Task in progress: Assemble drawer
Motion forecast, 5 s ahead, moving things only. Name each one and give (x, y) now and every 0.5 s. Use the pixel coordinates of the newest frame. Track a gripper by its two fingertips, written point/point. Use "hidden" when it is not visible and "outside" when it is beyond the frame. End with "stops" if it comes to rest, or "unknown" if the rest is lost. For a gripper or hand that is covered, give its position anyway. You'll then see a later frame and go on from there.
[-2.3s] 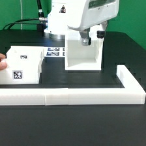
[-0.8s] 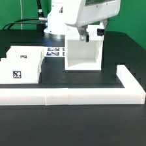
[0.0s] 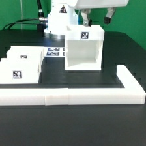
white drawer housing: (84, 47) (84, 47) (84, 47) (84, 47) (84, 47) (83, 47) (82, 46) (87, 52) (91, 58) (95, 63) (94, 61)
gripper: (89, 26)/(105, 24) (86, 24)/(106, 24) (87, 25)/(107, 25) (88, 29)/(109, 30) (92, 32)/(108, 33) (99, 33)/(100, 33) (99, 33)/(100, 33) (103, 37)/(104, 37) (111, 44)/(113, 44) (114, 45)/(115, 45) (116, 46)/(118, 46)

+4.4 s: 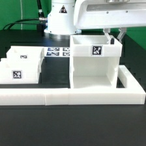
white drawer housing: (95, 63) (94, 61) (94, 60) (97, 58) (101, 57) (105, 59) (109, 63) (111, 65) (112, 67) stops
gripper: (113, 45)/(115, 45) (116, 45)/(117, 45) (115, 46)/(116, 46) (114, 46)/(115, 46) (114, 46)/(115, 46) (115, 48)/(116, 49) (120, 53)/(121, 54) (123, 56)/(123, 56) (124, 57)/(124, 58) (121, 55)/(130, 60) (117, 45)/(132, 49)

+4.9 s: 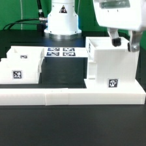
gripper: (119, 51)/(132, 56) (113, 34)/(130, 36) (99, 33)/(125, 34) (92, 33)/(120, 30) (58, 35)/(85, 32) (49, 38)/(74, 36) (36, 46)/(61, 43) (29, 60)/(53, 58) (29, 71)/(52, 69) (31, 71)/(50, 70) (40, 70)/(42, 70)

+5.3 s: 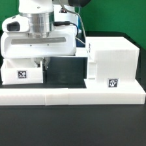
white drawer with knob: (23, 71) (33, 66) (40, 66) (46, 69) (52, 71) (58, 74) (65, 77) (67, 78) (69, 79) (70, 79) (71, 80)
gripper: (40, 70)/(42, 70) (47, 66)/(49, 66) (56, 64)/(58, 64) (54, 66)/(55, 65) (52, 67)/(53, 66) (53, 68)/(53, 67) (54, 71)/(54, 70) (57, 74)/(57, 74) (58, 75)/(58, 74) (59, 75)/(59, 75) (61, 76)/(61, 75)

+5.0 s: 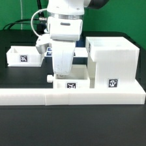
white drawer with knob: (71, 80) (75, 80) (81, 80) (84, 80) (84, 80) (84, 80) (84, 80) (84, 80) (84, 80) (87, 80) (90, 80)
gripper: (61, 76)/(61, 75) (67, 76)/(67, 75) (68, 76)/(68, 76) (71, 77)/(71, 76) (72, 77)/(71, 72) (68, 67)/(66, 58) (53, 67)/(52, 57) (48, 74)/(46, 63) (48, 78)/(45, 66) (62, 80)/(57, 69) (63, 81)/(59, 69)

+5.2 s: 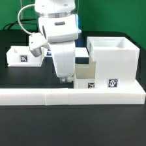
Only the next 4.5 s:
white drawer with knob: (91, 80) (100, 80) (108, 79) (107, 80) stops
gripper: (62, 81)/(59, 69) (64, 81)/(59, 68) (83, 83)/(77, 69) (71, 83)/(66, 69) (56, 72)/(53, 62) (43, 64)/(43, 56) (44, 59)/(45, 52) (41, 59)/(47, 52) (35, 49)/(52, 46) (34, 49)/(55, 46)

